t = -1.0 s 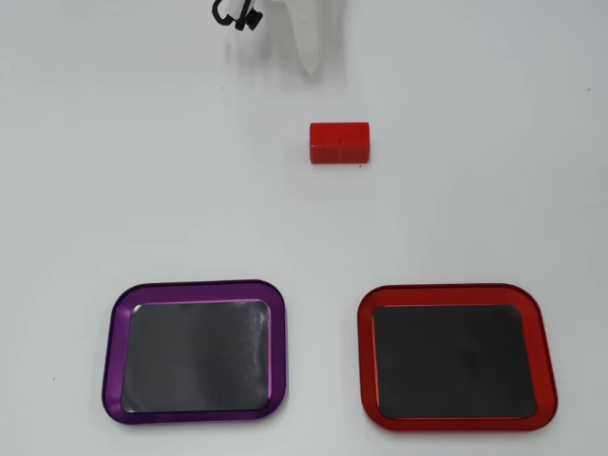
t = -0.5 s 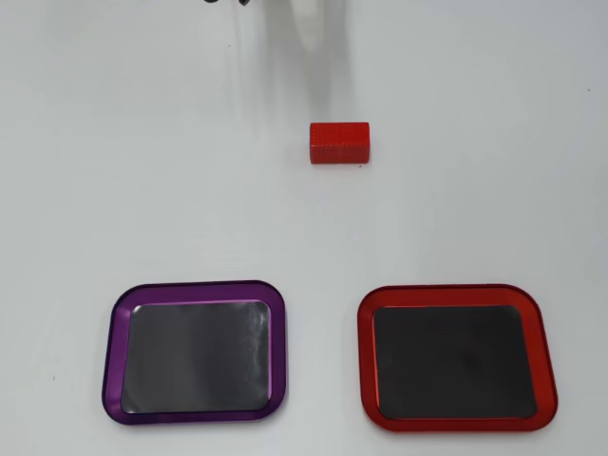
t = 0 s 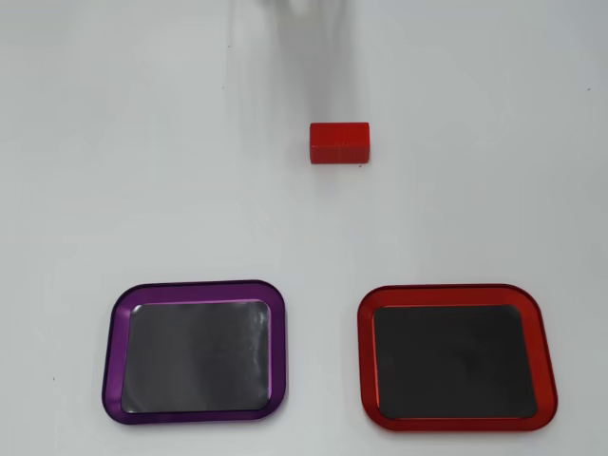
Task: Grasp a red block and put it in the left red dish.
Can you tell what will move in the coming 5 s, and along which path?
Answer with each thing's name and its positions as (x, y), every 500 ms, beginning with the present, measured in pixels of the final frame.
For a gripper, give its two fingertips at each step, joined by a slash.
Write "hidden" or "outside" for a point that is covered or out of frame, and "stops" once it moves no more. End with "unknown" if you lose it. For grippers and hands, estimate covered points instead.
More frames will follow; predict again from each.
red block: (339, 142) (339, 142) (339, 142) (339, 142) (341, 136) (396, 77) (487, 66) (525, 223) (511, 312) (491, 320) (485, 364)
gripper: (308, 30)/(308, 37) (307, 30)/(310, 76) (359, 81)/(369, 122) (342, 107)/(350, 145) (327, 113)/(332, 139) (372, 94)/(375, 101) (486, 62)/(492, 57) (498, 231)/(504, 233) (492, 299)/(497, 303) (458, 311)/(462, 315) (446, 305)/(455, 315)

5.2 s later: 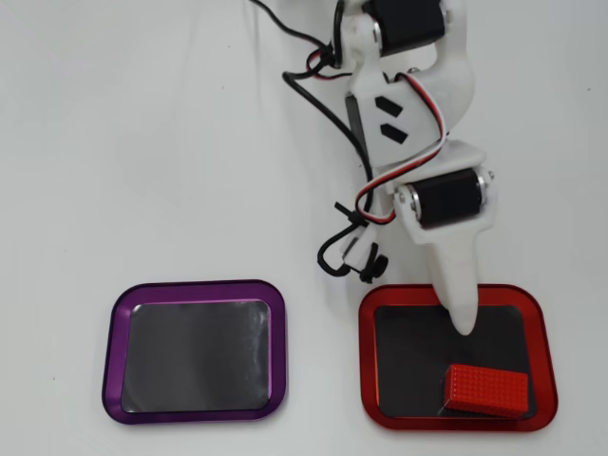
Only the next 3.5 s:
gripper: (440, 290)/(450, 303) (413, 106)/(436, 131) outside (309, 31)/(309, 27) (304, 70)/(304, 86) (302, 55)/(302, 56) stops

